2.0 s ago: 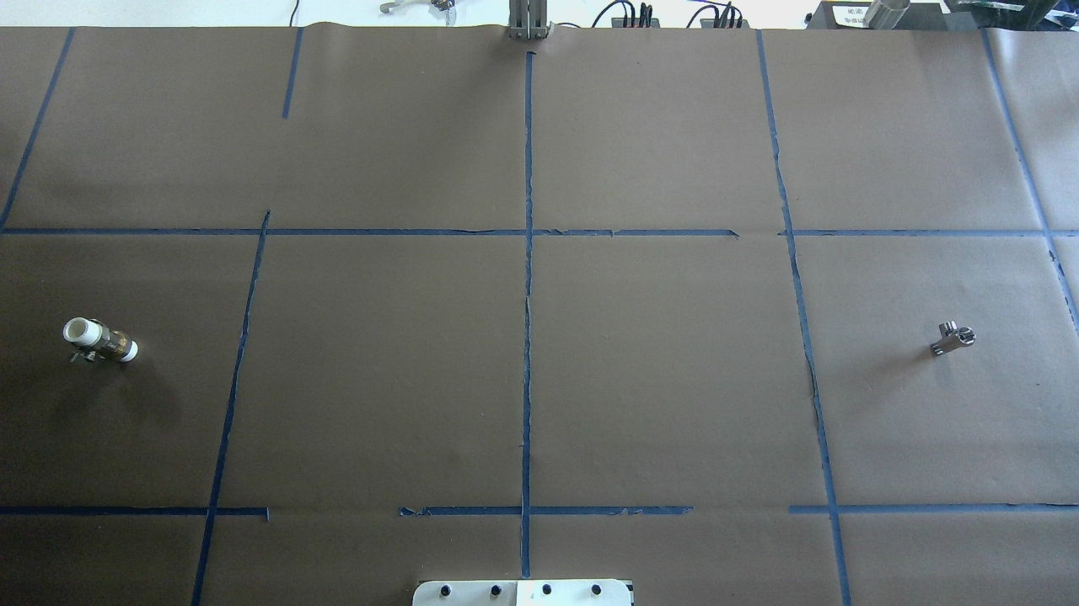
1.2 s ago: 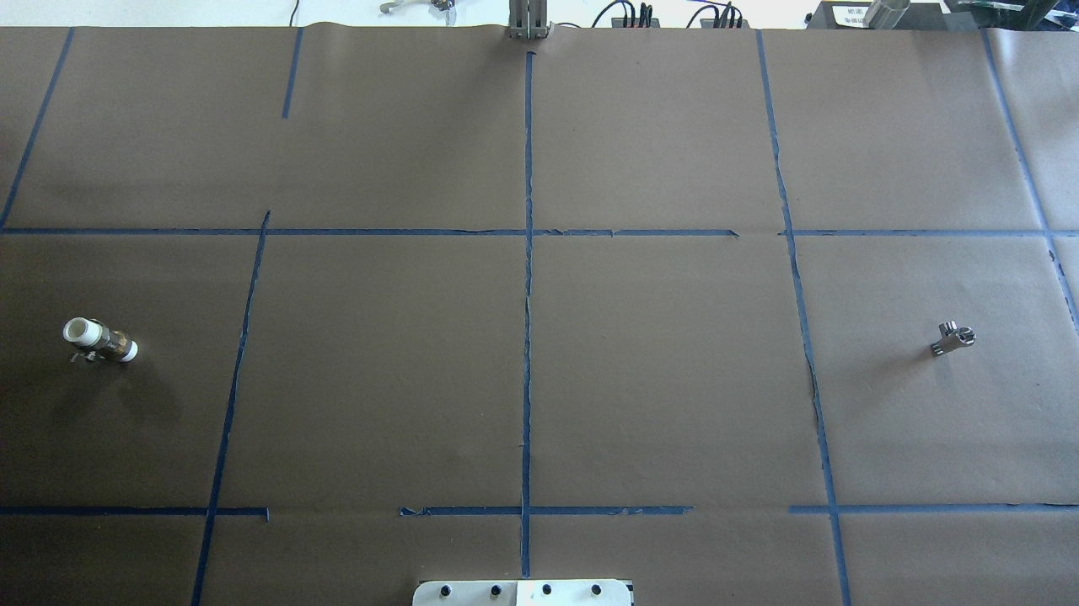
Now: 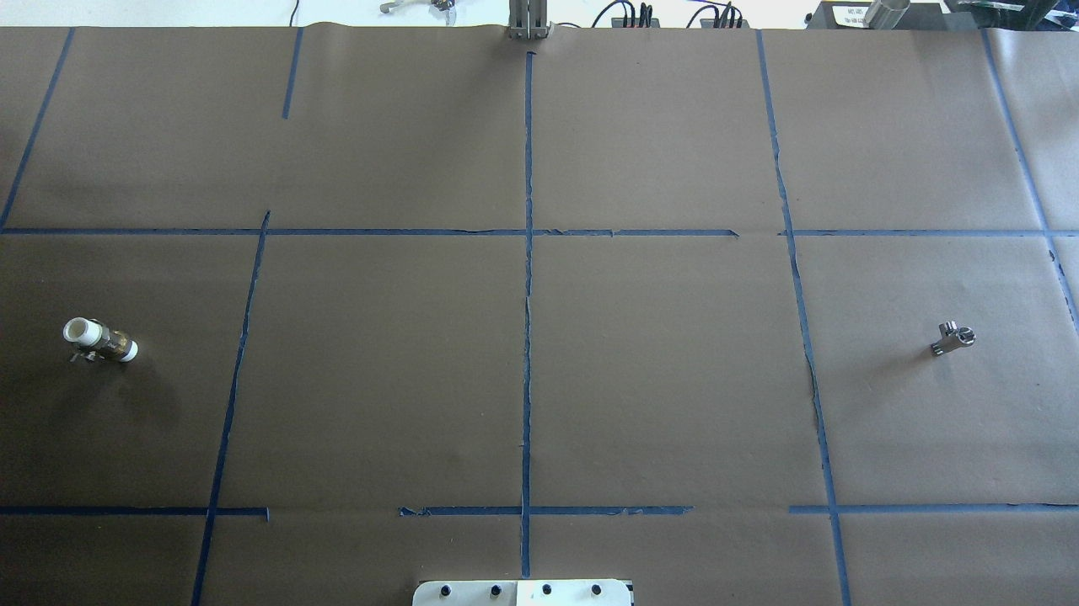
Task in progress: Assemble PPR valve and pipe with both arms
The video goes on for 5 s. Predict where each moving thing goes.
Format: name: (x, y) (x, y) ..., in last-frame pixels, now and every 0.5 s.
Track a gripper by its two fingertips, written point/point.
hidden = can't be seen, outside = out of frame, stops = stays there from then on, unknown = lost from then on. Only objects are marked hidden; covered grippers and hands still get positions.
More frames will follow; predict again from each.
white PPR valve with metal body: (99, 342) (99, 342) (99, 342) (99, 342) (99, 342) (99, 343) (104, 345) (127, 341) (161, 332) (215, 324) (327, 323)
robot's left gripper: outside outside/(19, 282) (33, 296)/(96, 306) (52, 311)/(118, 321) (54, 317)/(118, 326) (64, 323)/(117, 330) (81, 328)/(109, 331) (91, 334)/(115, 337) (107, 324)/(130, 327) (205, 311)/(228, 312) (341, 324)/(366, 325)

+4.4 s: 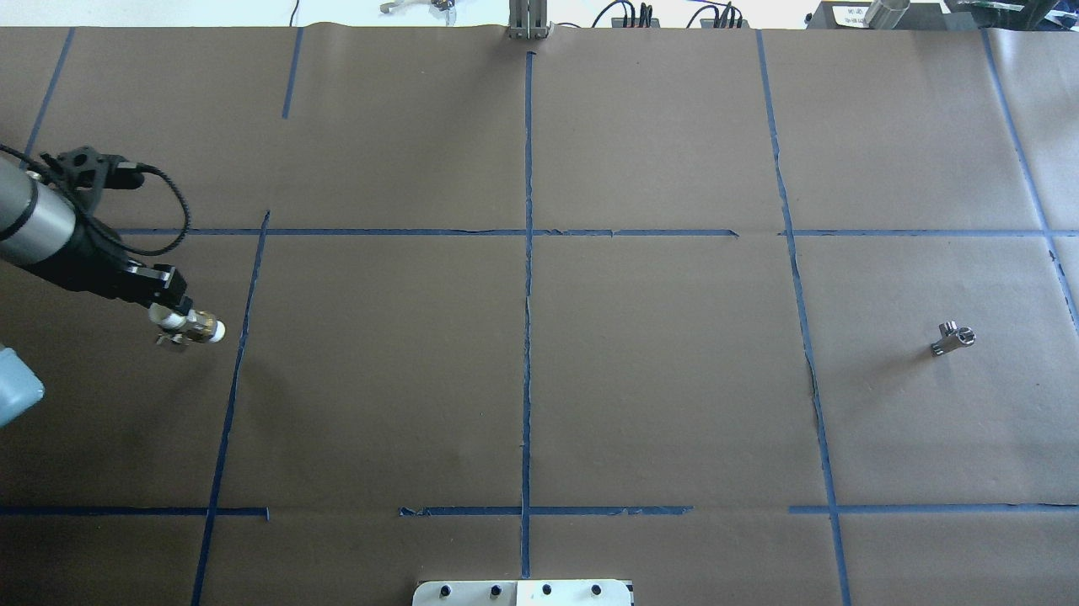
white PPR valve with metal body: (185, 325) (297, 323) (409, 321) (500, 315) (517, 314) stops
robot's left gripper: (167, 309)/(190, 311) (309, 323)/(333, 324) (419, 318)/(445, 318) (489, 302)/(515, 302) (520, 301)/(545, 301) (518, 303)/(543, 303) (513, 305)/(538, 305) (508, 305)/(546, 304) (499, 298)/(562, 297) (482, 291)/(550, 287) (474, 288)/(541, 283)
robot's right gripper: outside outside outside outside outside outside outside outside outside (1009, 308)/(1065, 301) (931, 326)/(989, 326)

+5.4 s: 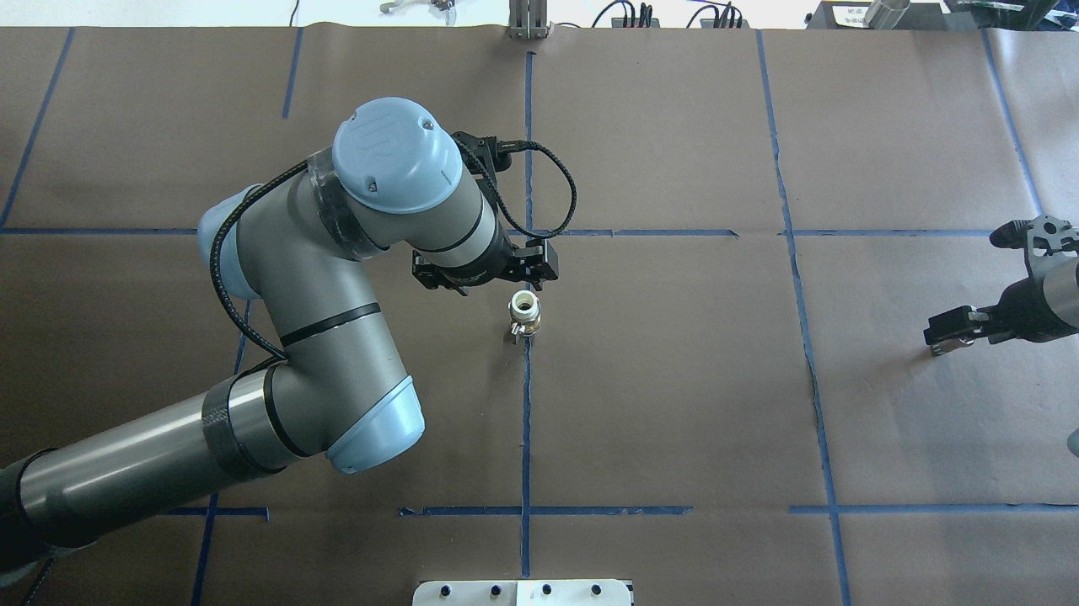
small chrome pipe fitting: (953, 338) (953, 338) (944, 342) (876, 308) (733, 282) (593, 272) (534, 282) (526, 294) stops
robot's left gripper: (470, 288)/(537, 284) (470, 288)/(537, 284) (470, 287)/(537, 283) (465, 286)/(532, 281) (427, 288)/(495, 283) (381, 294)/(448, 289) (364, 300)/(430, 295) stops
robot's right gripper: (923, 339)/(981, 337) (913, 338)/(959, 337) (924, 338)/(941, 338) (879, 312)/(896, 312) (714, 275)/(731, 281) (568, 268)/(587, 277) (524, 274)/(543, 284) (519, 284)/(537, 294) stops

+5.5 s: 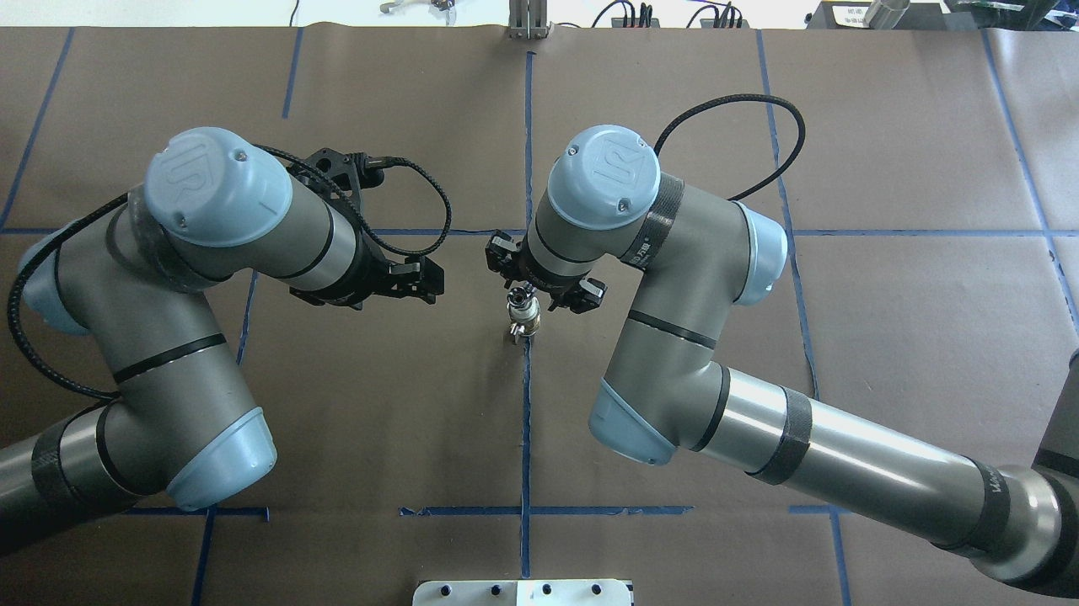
robot's left gripper: (365, 302)/(431, 296) (365, 301)/(431, 296) (337, 286)/(403, 284) (207, 257)/(272, 265) (28, 225)/(89, 245) outside outside outside outside outside outside
robot's right gripper: (509, 286)/(548, 305) (500, 278)/(552, 304) (547, 235)/(611, 272) (729, 247)/(797, 279) (954, 252)/(1027, 263) outside outside outside outside outside outside

